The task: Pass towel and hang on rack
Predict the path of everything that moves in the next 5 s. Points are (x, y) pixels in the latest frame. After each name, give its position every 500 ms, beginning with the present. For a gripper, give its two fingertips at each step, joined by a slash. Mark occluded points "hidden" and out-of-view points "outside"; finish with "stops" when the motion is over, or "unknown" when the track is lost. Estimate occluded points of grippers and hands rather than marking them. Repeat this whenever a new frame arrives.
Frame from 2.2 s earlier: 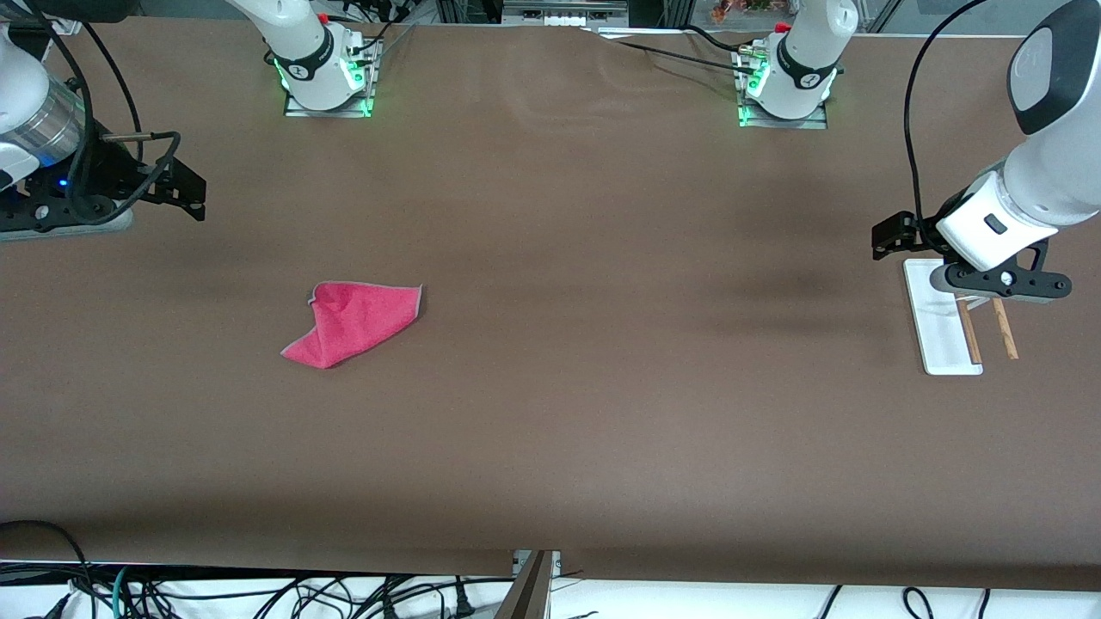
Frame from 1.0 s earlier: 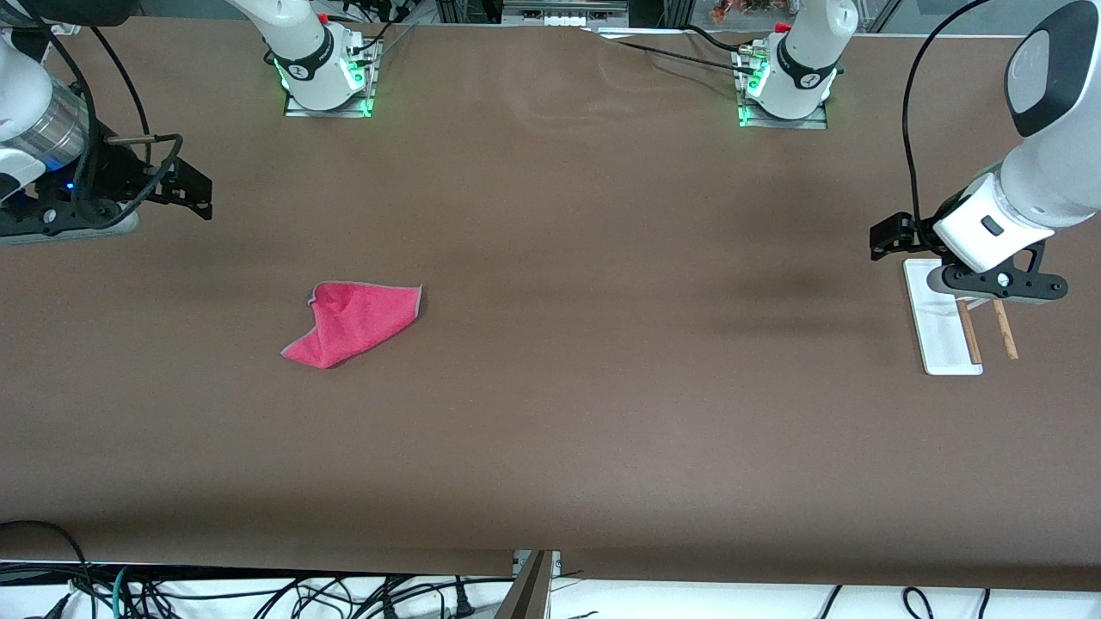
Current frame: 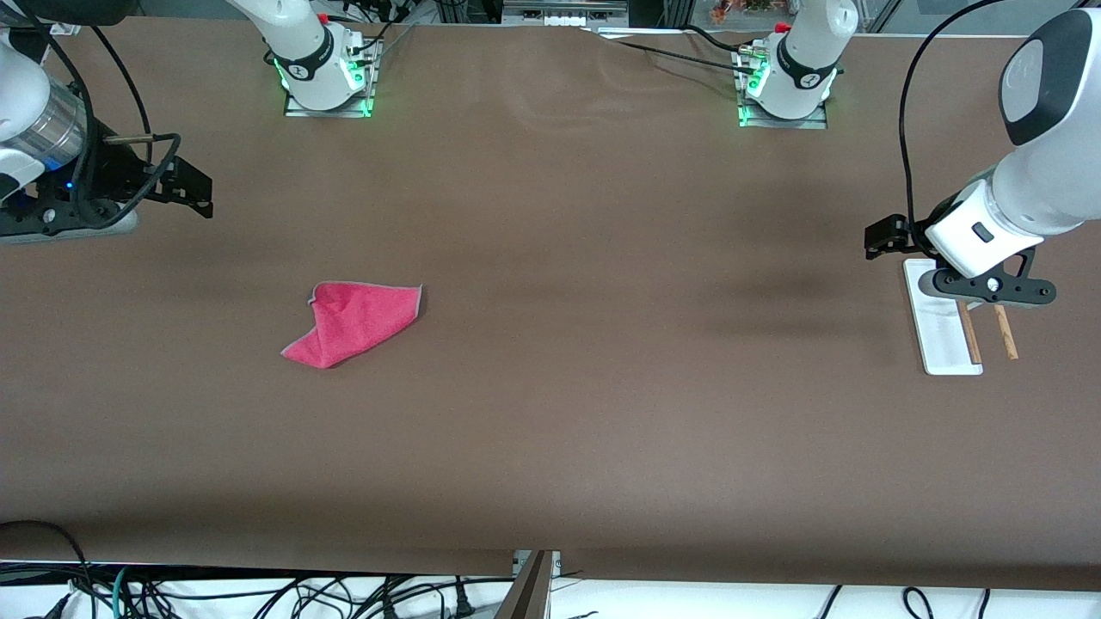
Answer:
robot's left gripper: (870, 252)/(934, 260) (871, 252)/(935, 259) (872, 251)/(936, 259) (873, 251)/(937, 258) (877, 252)/(942, 258) (881, 252)/(945, 258) (886, 253)/(950, 259) (888, 254)/(952, 259) (906, 271)/(973, 275) (942, 259)/(1008, 259) (895, 242)/(963, 244)

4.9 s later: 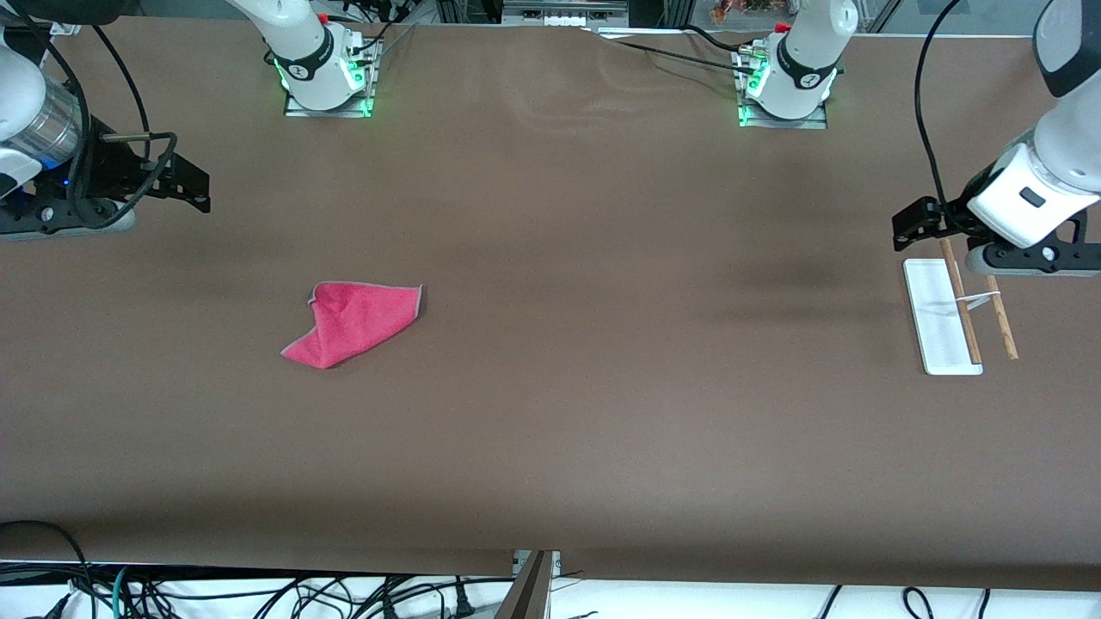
robot's right gripper: (135, 213)/(205, 207) (135, 213)/(205, 207) (135, 213)/(205, 207) (163, 233)/(229, 225) (228, 289)/(284, 281) (274, 301)/(321, 295) (290, 295)/(331, 290) (296, 296)/(328, 293) (309, 295)/(318, 294) (311, 297)/(311, 297) (296, 295)/(296, 295)

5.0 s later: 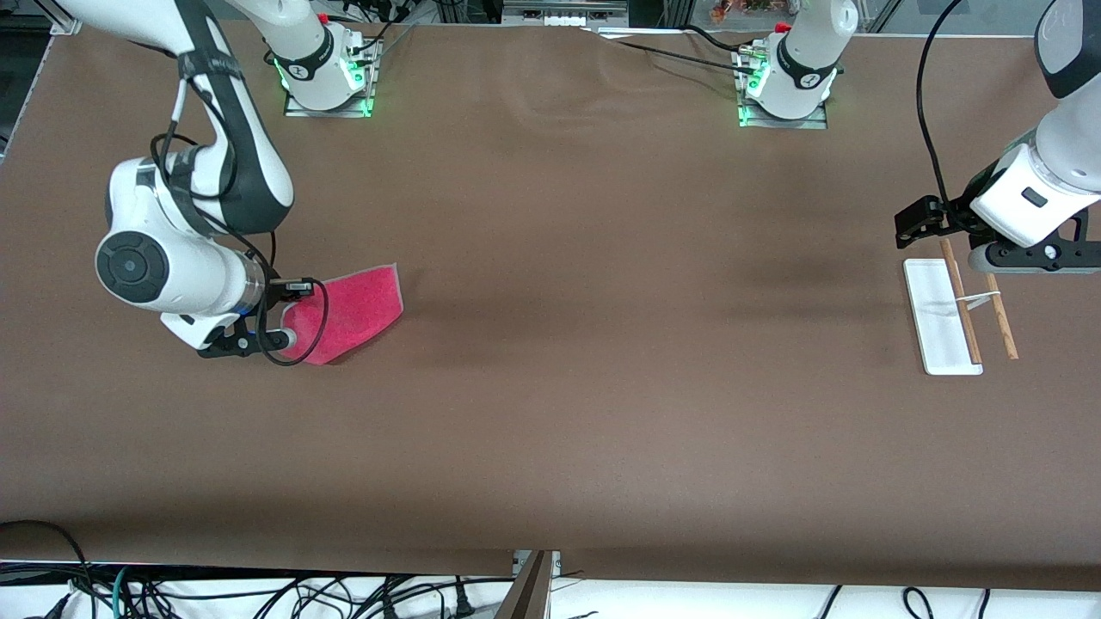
pink towel: (342, 313) (363, 301) (449, 287) (530, 267) (570, 260) (598, 255) stops
robot's left gripper: (900, 241)/(968, 241) (900, 241)/(968, 241) (897, 241)/(964, 241) (835, 253)/(892, 258) (771, 284)/(819, 293) (747, 325)/(792, 342) (720, 313)/(747, 356) (684, 290)/(693, 344) (629, 268)/(637, 322) (627, 274)/(634, 326) (623, 265)/(626, 315)
robot's right gripper: (296, 295)/(296, 295) (348, 270)/(348, 270) (445, 233)/(446, 233) (539, 213)/(540, 213) (580, 212)/(581, 213) (602, 207)/(602, 207) stops

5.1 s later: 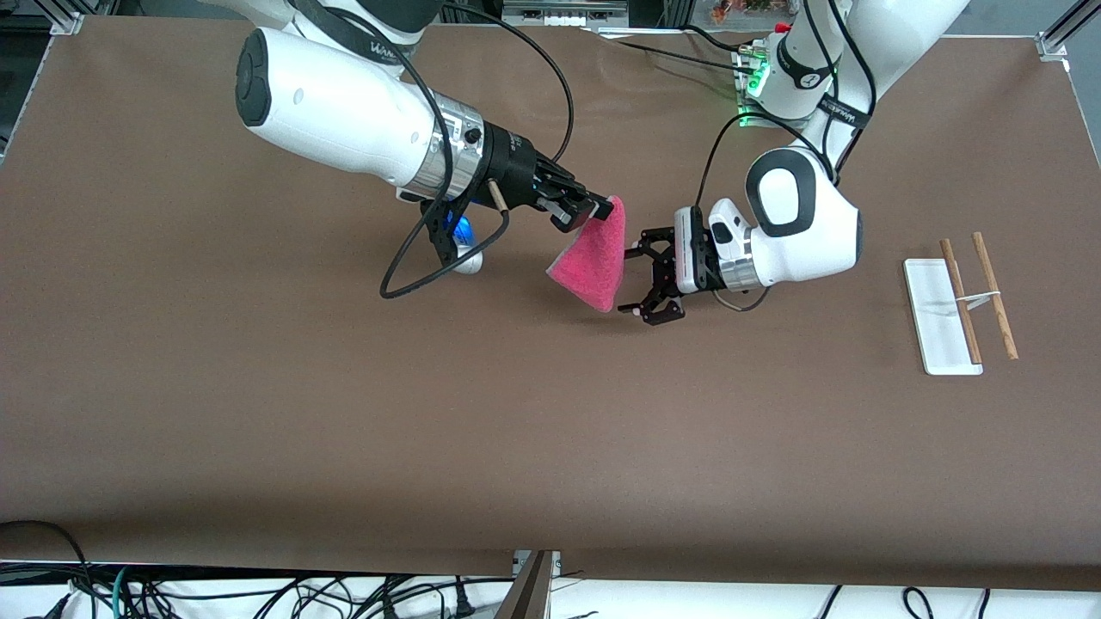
pink towel: (592, 258) (586, 257) (584, 256) (587, 256) (624, 279) (661, 301) (698, 323) (793, 324) (888, 324) (981, 325) (992, 304)
robot's left gripper: (620, 260)/(621, 309) (606, 247)/(604, 289) (602, 260)/(601, 280) (603, 273)/(603, 274) (619, 285)/(619, 287) (665, 302)/(666, 304) (714, 292)/(714, 294) (828, 296)/(828, 298) (944, 307)/(945, 309) (1030, 279)/(1031, 280) (1026, 249)/(1027, 250)
robot's right gripper: (607, 210)/(607, 210) (605, 211)/(606, 212) (605, 211)/(606, 212) (605, 211)/(606, 212) (601, 207)/(609, 218) (574, 195)/(605, 237) (458, 204)/(503, 233) (255, 218)/(316, 221) (142, 217)/(210, 211) (149, 218)/(220, 210) (140, 222)/(211, 216)

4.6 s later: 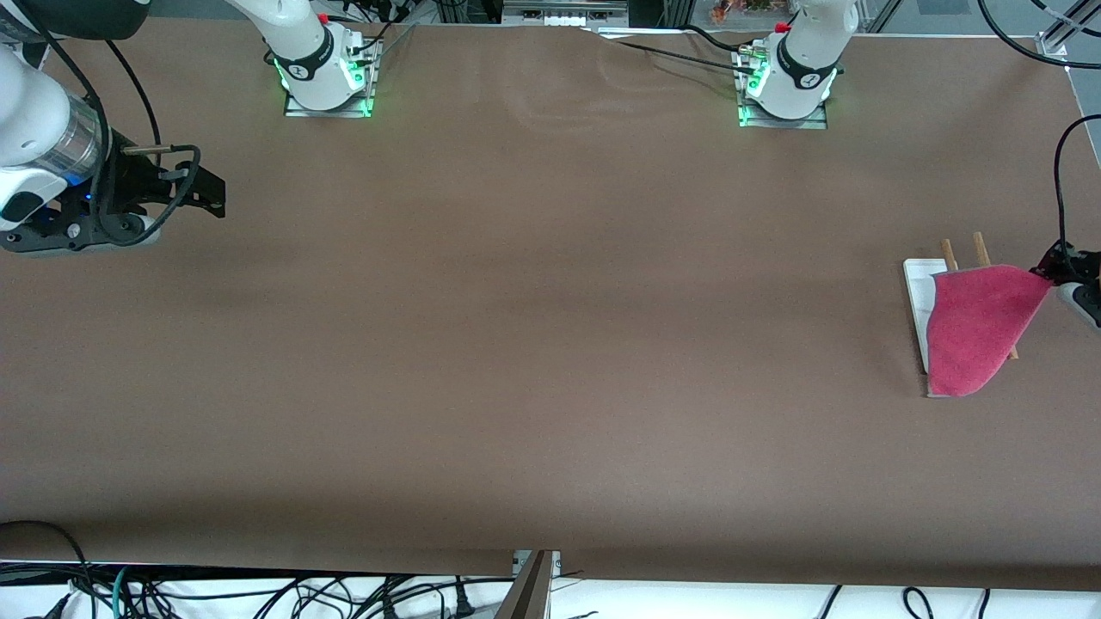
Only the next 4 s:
pink towel: (982, 323) (993, 301) (1000, 296) (990, 307) (975, 309) stops
robot's left gripper: (1031, 273)/(1032, 274) (1033, 248)/(1034, 249) (1094, 274)/(1095, 275) (1083, 295)/(1089, 301) (1093, 297)/outside (1088, 298)/outside (962, 290)/(1026, 320) (882, 251)/(951, 256) (901, 242)/(971, 240)

